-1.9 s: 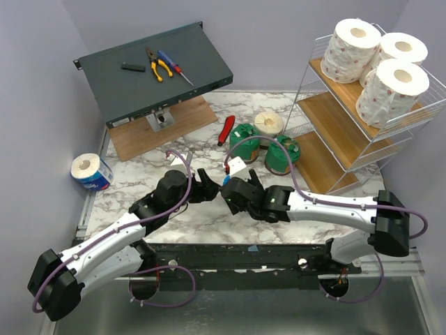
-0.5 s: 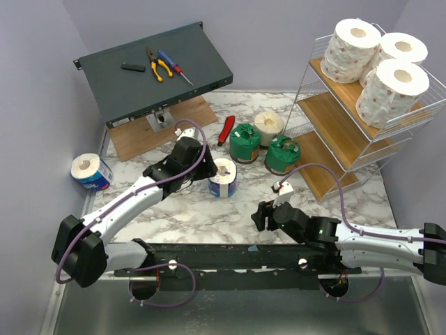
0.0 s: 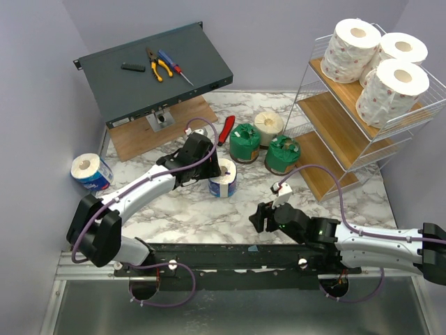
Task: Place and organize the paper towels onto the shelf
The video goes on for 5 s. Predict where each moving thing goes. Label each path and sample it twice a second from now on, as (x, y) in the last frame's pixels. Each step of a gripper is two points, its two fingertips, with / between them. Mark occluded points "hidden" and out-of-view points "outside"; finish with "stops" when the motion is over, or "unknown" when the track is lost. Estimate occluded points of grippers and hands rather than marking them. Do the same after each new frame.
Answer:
blue-wrapped paper roll: (222, 178) (223, 180) (235, 155) (250, 124) (275, 117) (299, 115) (278, 132) (251, 162) (247, 189) (252, 205) (251, 204)
robot's left gripper: (206, 173)/(220, 171) (211, 174)/(218, 173) (213, 160)/(220, 159) (232, 116)/(239, 115) (271, 108)/(278, 108) (285, 101)/(292, 101) (299, 99)/(304, 98) (284, 106)/(292, 106) (237, 120)/(253, 118) (203, 170)/(221, 170) (227, 190)/(239, 194)
robot's right gripper: (250, 217)/(264, 212) (248, 217)/(262, 212) (248, 218)/(261, 213) (248, 228)/(262, 223) (242, 231)/(255, 227) (239, 236)/(252, 230) (244, 240)/(257, 235) (248, 239)/(261, 234) (249, 234)/(262, 229) (252, 222)/(268, 218) (260, 207)/(278, 208)

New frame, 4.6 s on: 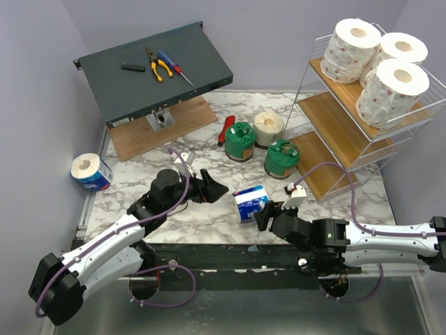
blue-wrapped paper roll: (251, 204) (251, 204) (251, 204) (252, 203) (256, 202) (261, 201) (266, 199) (264, 199) (253, 196) (234, 198) (228, 199)
robot's left gripper: (213, 185)/(228, 187) (231, 193)/(242, 198) (225, 214)/(235, 219) (233, 211)/(243, 215) (242, 205)/(252, 210) (249, 202)/(254, 204) (253, 199)/(260, 201) (256, 200)/(259, 202) (244, 196)/(248, 198) (224, 197)/(230, 200) (228, 201)/(235, 208)
robot's right gripper: (255, 213)/(273, 212) (262, 204)/(280, 206) (259, 203)/(276, 204) (256, 203)/(274, 203) (258, 202)/(275, 203) (260, 202)/(276, 203) (263, 203)/(279, 205) (264, 204)/(280, 205) stops

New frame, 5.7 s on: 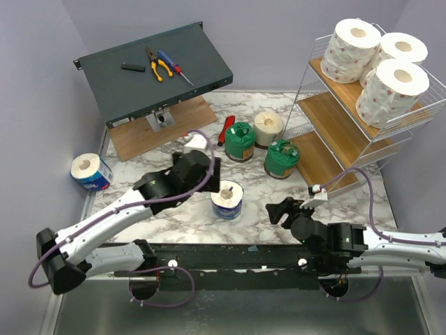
blue-wrapped paper roll: (227, 200) (227, 200) (227, 200) (227, 194) (228, 182) (243, 121) (276, 113) (299, 112) (313, 112) (324, 115) (309, 148)
robot's left gripper: (194, 175)/(220, 180) (199, 185)/(219, 184) (208, 191)/(225, 191) (215, 195)/(223, 196) (215, 175)/(222, 175) (229, 116)/(237, 115) (265, 102)/(272, 101) (286, 103)/(293, 102) (300, 102)/(306, 101) (308, 105)/(314, 105) (313, 107)/(323, 106)
robot's right gripper: (268, 204)/(284, 206) (260, 212)/(277, 211) (256, 216)/(273, 213) (256, 216)/(272, 213) (256, 216)/(272, 213) (251, 222)/(266, 217) (248, 226)/(262, 219) stops

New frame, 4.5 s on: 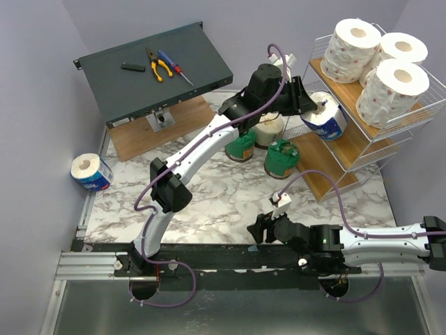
blue-wrapped paper roll: (324, 116) (308, 152) (280, 202) (279, 211) (280, 210) (281, 210) hidden (281, 211) stops
robot's left gripper: (308, 106)/(314, 105) (313, 107)/(323, 106) (316, 104)/(326, 103) (254, 113)/(269, 113) (217, 144)/(234, 142) (222, 152)/(236, 151) (218, 163)/(232, 161) (215, 163)/(229, 160) (222, 171)/(235, 171) (247, 199)/(260, 201) (259, 197)/(269, 201)
robot's right gripper: (248, 227)/(261, 220) (248, 227)/(261, 220) (248, 227)/(261, 220) (248, 224)/(262, 218) (254, 203)/(270, 201) (268, 195)/(288, 199) (259, 193)/(281, 194) (266, 167)/(287, 171) (265, 176)/(285, 177) (272, 194)/(291, 198) (277, 195)/(295, 202)

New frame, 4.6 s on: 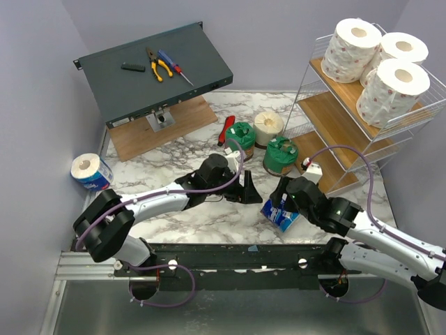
blue-wrapped paper roll: (281, 212) (283, 212) (284, 212) (279, 216) (273, 221) (269, 223) (267, 225) (265, 226) (250, 222) (247, 226) (249, 230)
robot's left gripper: (249, 197)/(262, 200) (260, 197)/(270, 201) (266, 201)/(275, 208) (259, 211)/(264, 216) (244, 209)/(251, 215) (242, 210)/(249, 216) (252, 214)/(260, 223) (251, 216)/(259, 225) (228, 202)/(242, 210) (220, 221)/(233, 229) (224, 228)/(235, 236)
robot's right gripper: (272, 195)/(292, 199) (278, 195)/(295, 202) (277, 194)/(295, 201) (262, 192)/(279, 197) (253, 185)/(270, 188) (278, 196)/(298, 202) (278, 211)/(298, 218) (263, 211)/(281, 218) (243, 203)/(260, 208) (240, 204)/(257, 208) (240, 203)/(256, 207)

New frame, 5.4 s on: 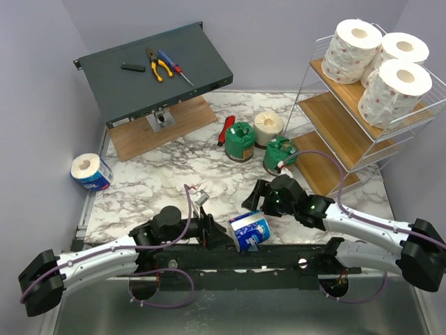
blue-wrapped paper roll: (249, 230) (251, 230) (253, 228) (253, 220) (251, 209) (239, 195) (232, 192) stops
robot's left gripper: (225, 232)/(234, 241) (233, 234)/(242, 242) (239, 230)/(249, 239) (244, 227)/(252, 233) (245, 220)/(249, 223) (235, 186)/(241, 190) (233, 186)/(239, 190) (231, 184)/(244, 195) (197, 175)/(221, 182) (174, 189)/(196, 187) (170, 192)/(191, 188)
robot's right gripper: (243, 204)/(260, 208) (245, 207)/(261, 211) (245, 209)/(262, 212) (250, 209)/(265, 212) (253, 202)/(269, 206) (264, 188)/(283, 191) (269, 189)/(289, 192) (270, 189)/(291, 192) (251, 179)/(270, 176) (223, 190)/(241, 181) (215, 189)/(230, 181)

